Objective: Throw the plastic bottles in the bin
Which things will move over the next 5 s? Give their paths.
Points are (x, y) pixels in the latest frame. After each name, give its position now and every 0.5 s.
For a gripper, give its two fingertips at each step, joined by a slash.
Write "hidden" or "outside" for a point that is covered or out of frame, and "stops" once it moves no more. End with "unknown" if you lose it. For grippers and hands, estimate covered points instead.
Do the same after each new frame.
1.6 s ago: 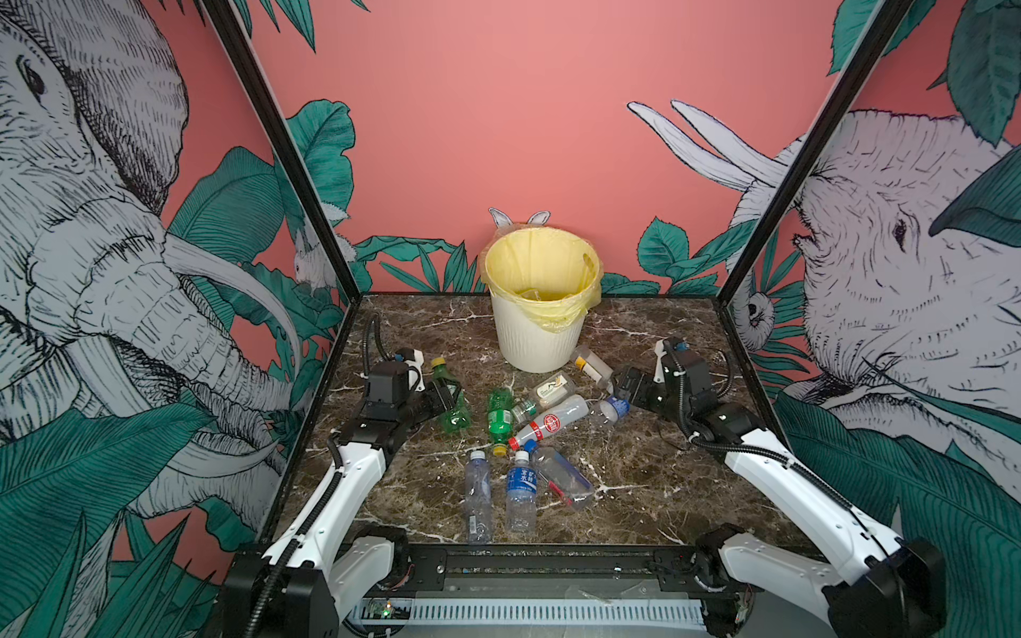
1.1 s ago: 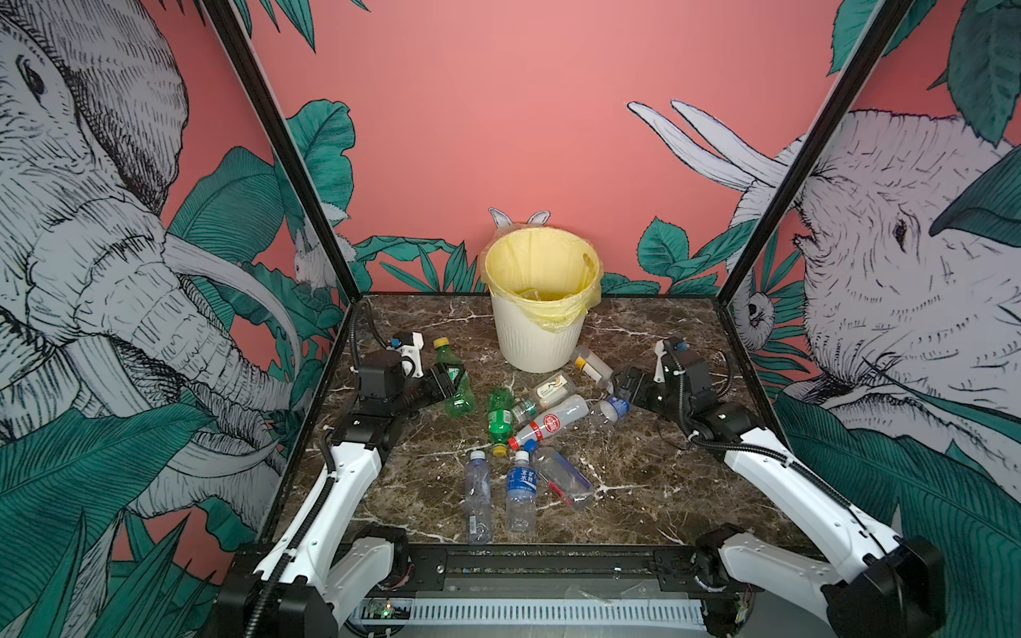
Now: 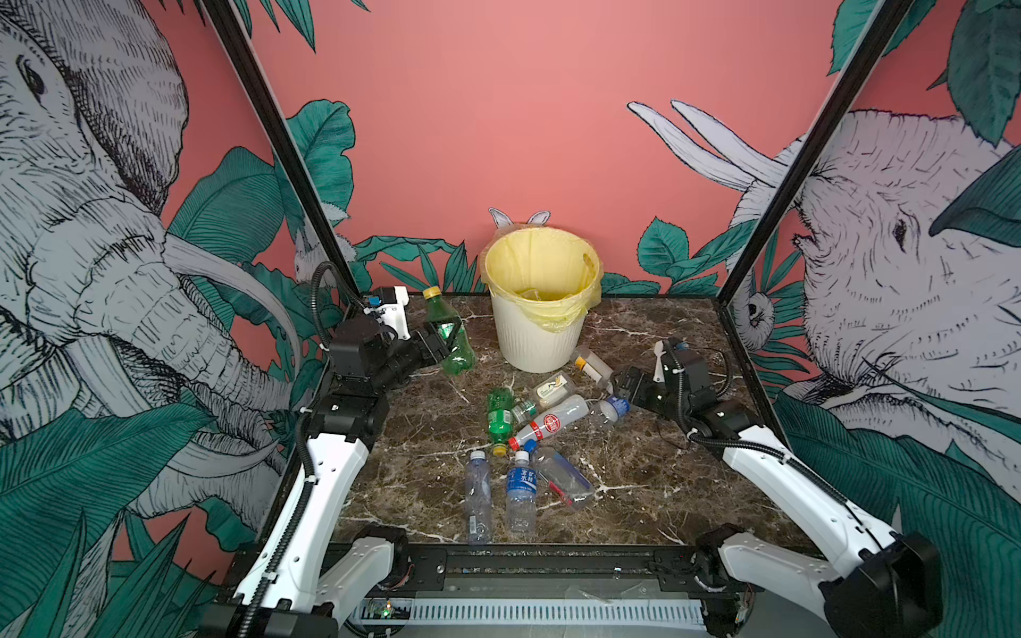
robot's left gripper: (442, 327)/(457, 322) (451, 293)/(466, 287) (508, 232)/(537, 221) (470, 233)/(506, 231) (470, 287)/(505, 284) (451, 314)/(489, 313) (432, 355)/(471, 349) (432, 376)/(469, 367) (429, 385)/(466, 373) (427, 394)/(463, 380) (427, 397)/(463, 384)
robot's right gripper: (612, 374)/(643, 388) (613, 373)/(643, 388) (618, 373)/(648, 388) (619, 382)/(650, 398) (629, 386)/(661, 406) (633, 390)/(664, 414) (628, 398)/(657, 423) (619, 401)/(644, 429) (612, 399)/(634, 427) (607, 401)/(626, 427) (604, 398)/(621, 423)

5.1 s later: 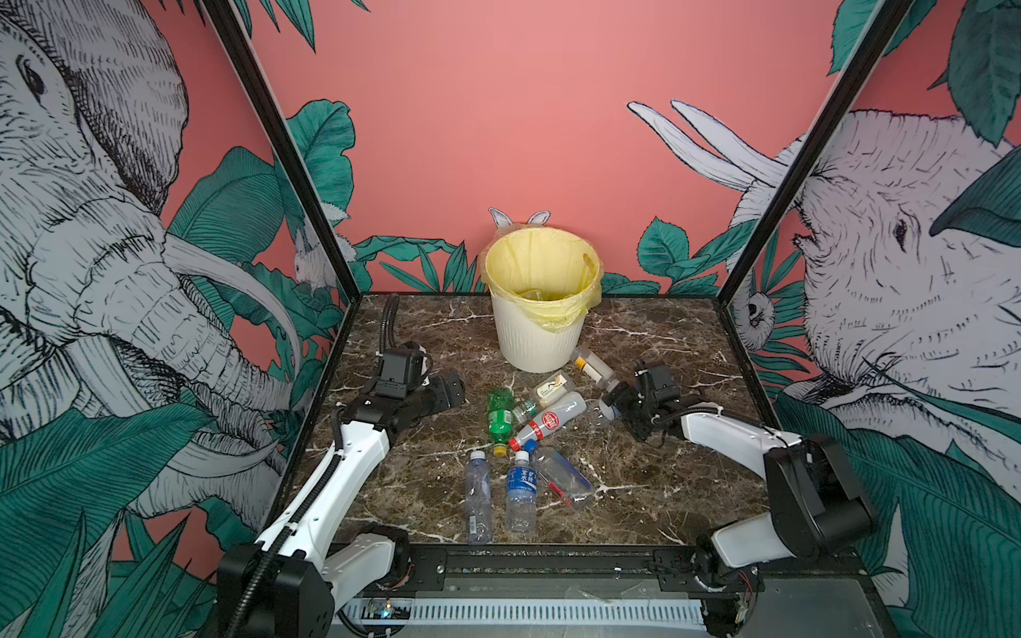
clear bottle with blue cap and label: (613, 407) (614, 407) (614, 407) (617, 409) (626, 412) (639, 412) (643, 406) (637, 386) (630, 365) (629, 344) (629, 323)
robot's right gripper: (603, 397)/(620, 422) (600, 395)/(615, 419) (600, 395)/(612, 417) (603, 399)/(612, 416) (613, 407)/(623, 425) (628, 403)/(640, 419) (634, 403)/(647, 417) (623, 391)/(636, 401) (613, 368)/(625, 377) (615, 351)/(626, 360) (619, 326)/(628, 335)

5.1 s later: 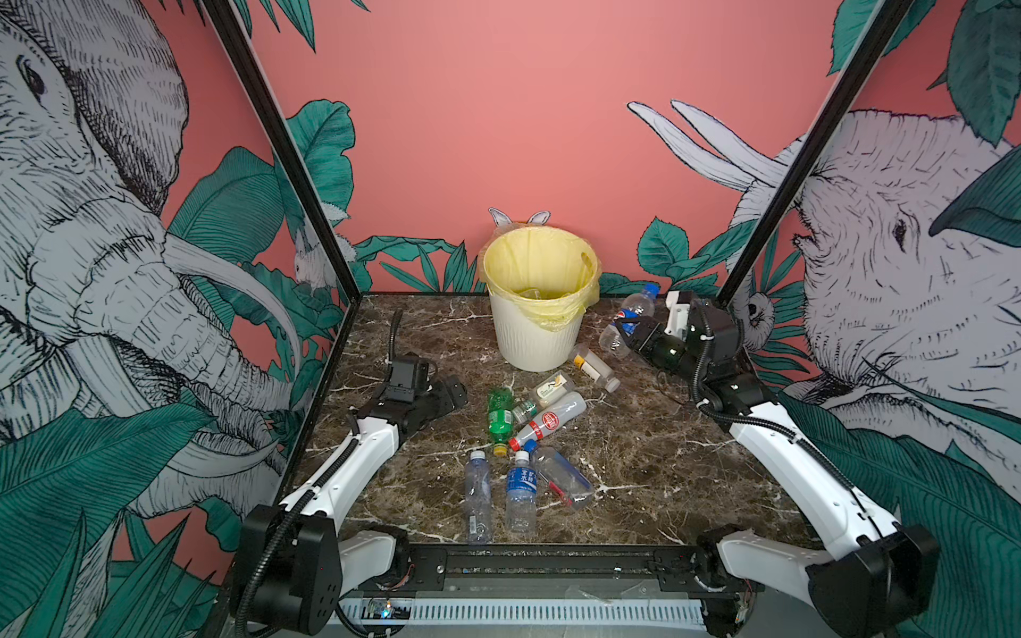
clear bottle with blue cap and label: (629, 319) (625, 306) (629, 330) (622, 309) (562, 252) hidden hidden hidden hidden hidden hidden
robot's left gripper: (432, 406)/(464, 388) (432, 406)/(464, 387) (432, 405)/(464, 386) (433, 405)/(464, 387) (432, 402)/(463, 384) (432, 405)/(464, 387) (434, 405)/(466, 388) (436, 408)/(468, 391) (443, 418)/(473, 400) (448, 443)/(482, 426) (446, 473)/(483, 457)
robot's right gripper: (618, 323)/(627, 331) (615, 312)/(621, 320) (620, 335)/(625, 341) (612, 317)/(618, 323) (559, 246)/(582, 262) (601, 275)/(626, 284) (614, 320)/(642, 328) (608, 345)/(638, 350) (604, 360)/(634, 365) (604, 367)/(634, 373) (604, 366)/(634, 374)

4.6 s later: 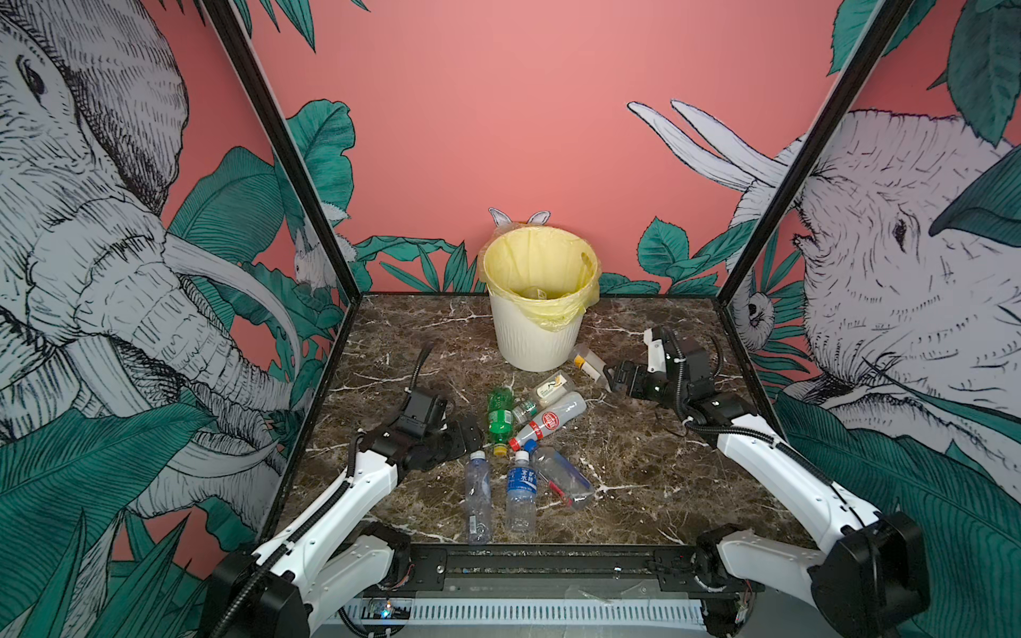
clear bottle with white cap: (479, 496) (479, 496) (479, 496) (478, 496) (474, 496) (469, 496) (469, 494) (472, 486) (475, 472) (477, 458) (477, 419)
robot's left gripper: (449, 450)/(483, 434) (448, 478)/(485, 462) (454, 495)/(490, 480) (459, 500)/(491, 486) (461, 501)/(491, 491) (462, 498)/(487, 489) (461, 494)/(483, 487) (465, 487)/(485, 479) (468, 475)/(487, 466) (473, 456)/(491, 448) (472, 418)/(490, 411)
robot's right gripper: (604, 367)/(634, 374) (604, 366)/(633, 374) (602, 367)/(631, 376) (599, 368)/(627, 377) (598, 369)/(626, 379) (598, 374)/(625, 384) (598, 374)/(625, 385) (598, 381)/(626, 391) stops

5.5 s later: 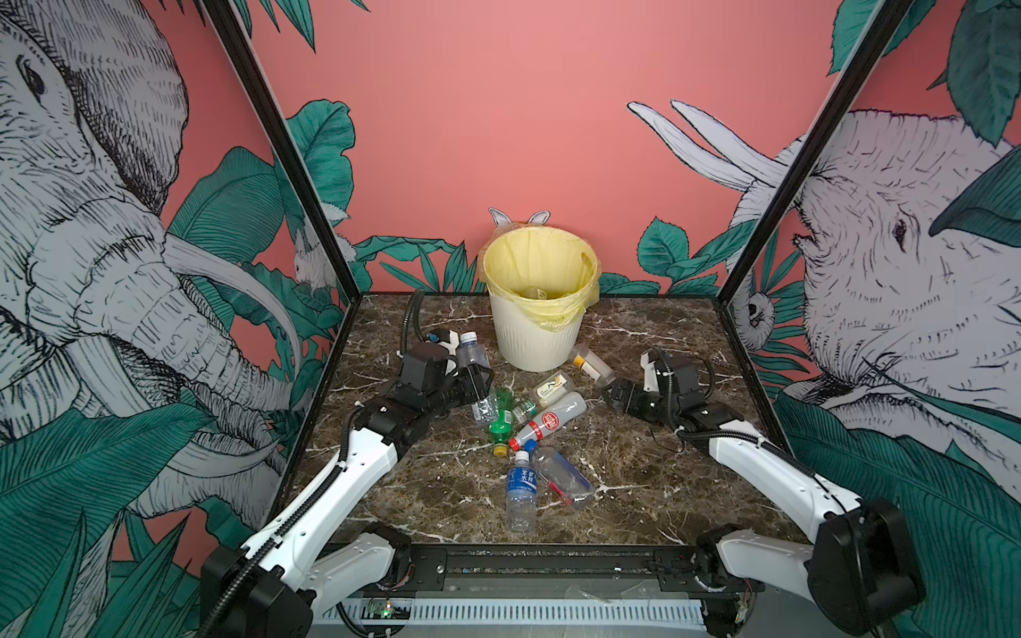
clear bottle with white cap: (477, 378) (484, 340) (491, 303) (498, 265) (525, 267) (526, 290) stops
robot's left gripper: (476, 378)/(494, 373) (485, 354)/(501, 350) (478, 362)/(492, 358) (495, 264)/(512, 257) (505, 239)/(533, 224) (478, 249)/(512, 243) (460, 304)/(496, 299) (450, 343)/(487, 339) (448, 369)/(484, 364) (451, 378)/(487, 372) (451, 385)/(486, 378)
robot's right gripper: (601, 390)/(630, 401) (602, 389)/(630, 401) (601, 391)/(629, 403) (600, 388)/(627, 402) (605, 386)/(633, 400) (607, 391)/(638, 403) (612, 386)/(646, 395) (611, 384)/(646, 390) (603, 383)/(637, 384) (594, 377)/(627, 374) (588, 374)/(620, 366)

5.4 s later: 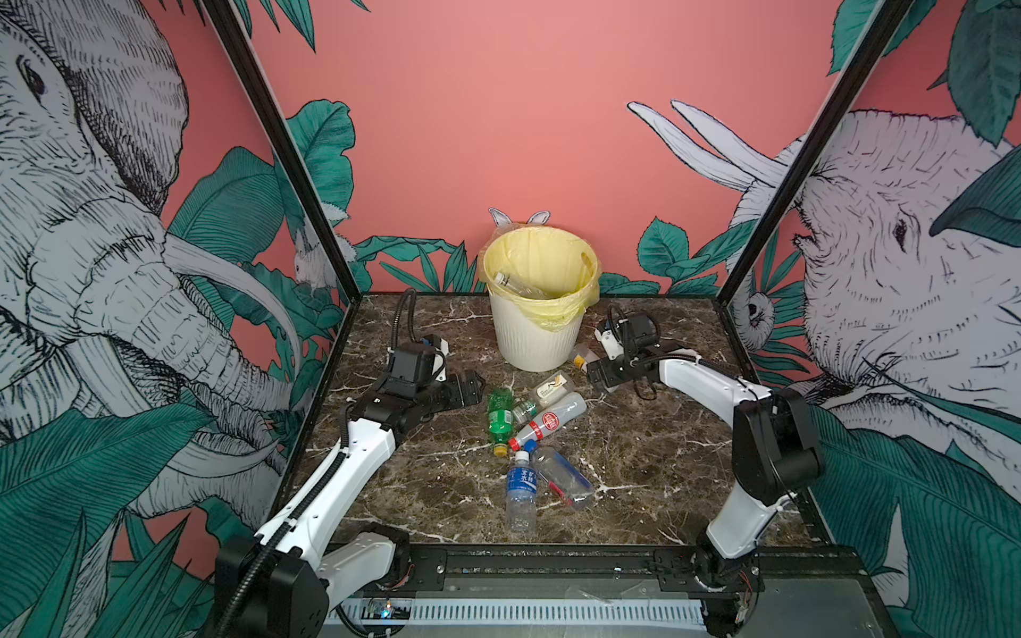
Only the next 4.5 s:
small bottle with orange label: (595, 368) (595, 368) (595, 368) (596, 368) (598, 368) (602, 370) (604, 375) (607, 383) (615, 374) (621, 363)
robot's right gripper: (586, 374)/(616, 365) (584, 366)/(613, 355) (579, 368)/(608, 359) (579, 366)/(607, 361) (582, 367)/(602, 365) (588, 372)/(605, 370) (588, 375)/(605, 376) (590, 383)/(605, 387) (599, 377)/(613, 380) (605, 366)/(620, 369)

